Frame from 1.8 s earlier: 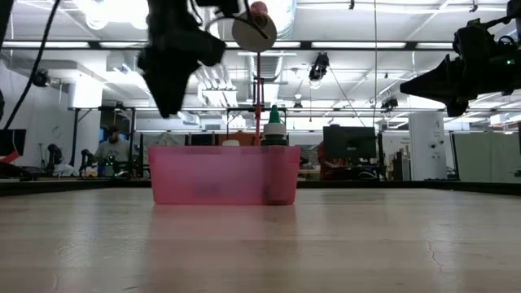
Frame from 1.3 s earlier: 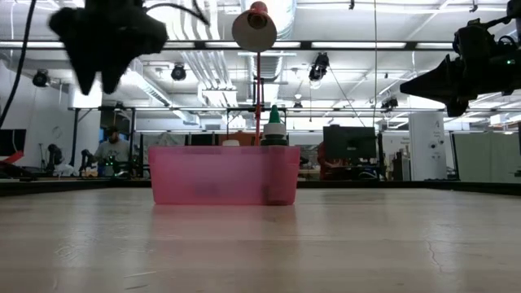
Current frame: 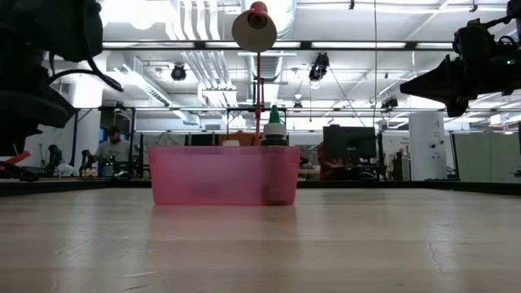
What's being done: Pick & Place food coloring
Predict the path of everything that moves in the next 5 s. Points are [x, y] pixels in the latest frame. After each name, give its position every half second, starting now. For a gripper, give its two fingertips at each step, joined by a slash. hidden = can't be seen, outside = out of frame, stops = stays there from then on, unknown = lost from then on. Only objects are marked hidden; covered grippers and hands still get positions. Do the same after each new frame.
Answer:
small food coloring bottle: hidden hidden hidden [47, 122] [151, 87] [193, 118] [210, 152] [208, 166] [205, 180] [204, 188] [204, 189]
robot's left gripper: outside outside outside [54, 112]/[57, 112] [154, 79]/[155, 78] [195, 115]/[195, 115] [211, 144]/[210, 144] [204, 165]/[203, 165] [193, 177]/[191, 178] [195, 179]/[191, 180] [194, 168]/[190, 169]

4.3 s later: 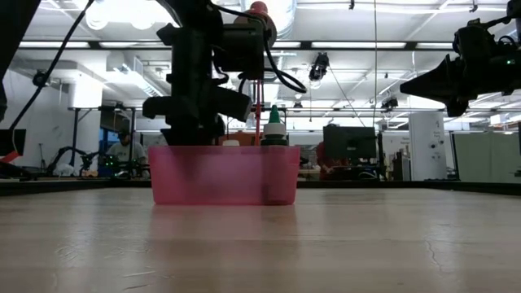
small food coloring bottle: hidden hidden hidden hidden hidden hidden hidden hidden hidden [26, 147] [112, 107]
robot's left gripper: [193, 179]/[192, 180] [194, 179]/[190, 180] [198, 125]/[197, 123] [145, 90]/[149, 88] [49, 107]/[60, 105] outside/[5, 164] outside outside outside/[2, 173] [43, 144]/[45, 143] [125, 99]/[127, 98]

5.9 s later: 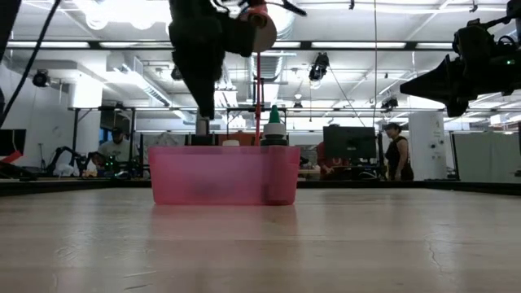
small food coloring bottle: [203, 121] [217, 164] [215, 186] stops
robot's left gripper: [210, 115]/[210, 114] [222, 151]/[221, 151] [220, 174]/[220, 174] [222, 175]/[221, 175] [222, 175]/[221, 175] [223, 174]/[219, 175] [225, 163]/[221, 164] [218, 121]/[216, 119] [140, 69]/[149, 60] outside/[0, 102] outside

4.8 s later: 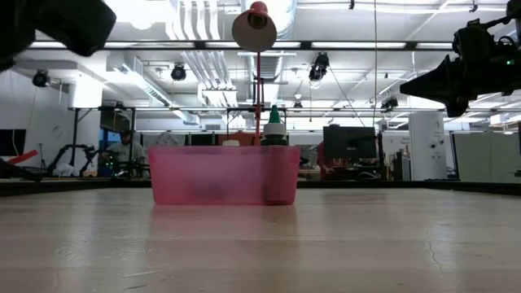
small food coloring bottle: hidden hidden hidden [124, 94] [178, 98] [189, 121] [199, 144] [202, 159] [203, 171] [203, 184] [204, 187]
robot's left gripper: outside outside outside [137, 86]/[138, 84] [196, 102]/[196, 101] [195, 137]/[193, 137] [203, 143]/[201, 143] [202, 156]/[199, 156] [202, 176]/[200, 176] [208, 181]/[206, 181] [208, 181]/[204, 182]

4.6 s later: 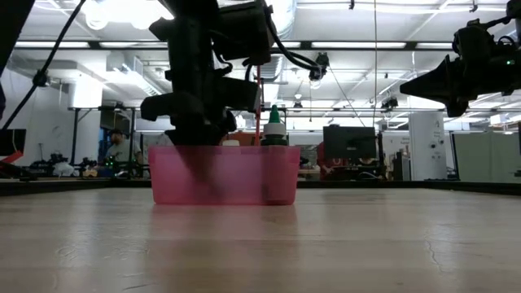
robot's left gripper: [208, 181]/[206, 181] [207, 181]/[203, 183] [209, 181]/[202, 183] [222, 136]/[217, 136] [211, 75]/[208, 71] [154, 96]/[154, 90] [128, 139]/[126, 135] [129, 157]/[128, 154] [141, 137]/[141, 133] [142, 112]/[142, 106] [142, 109]/[142, 104]

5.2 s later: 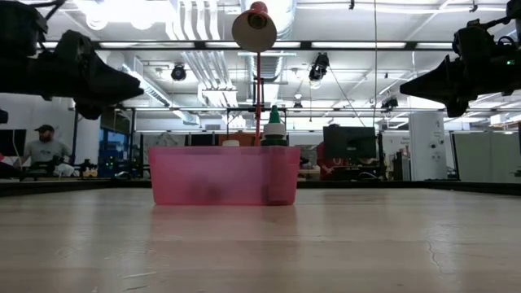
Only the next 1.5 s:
robot's left gripper: [142, 99]/[141, 93] [141, 89]/[140, 83] stops

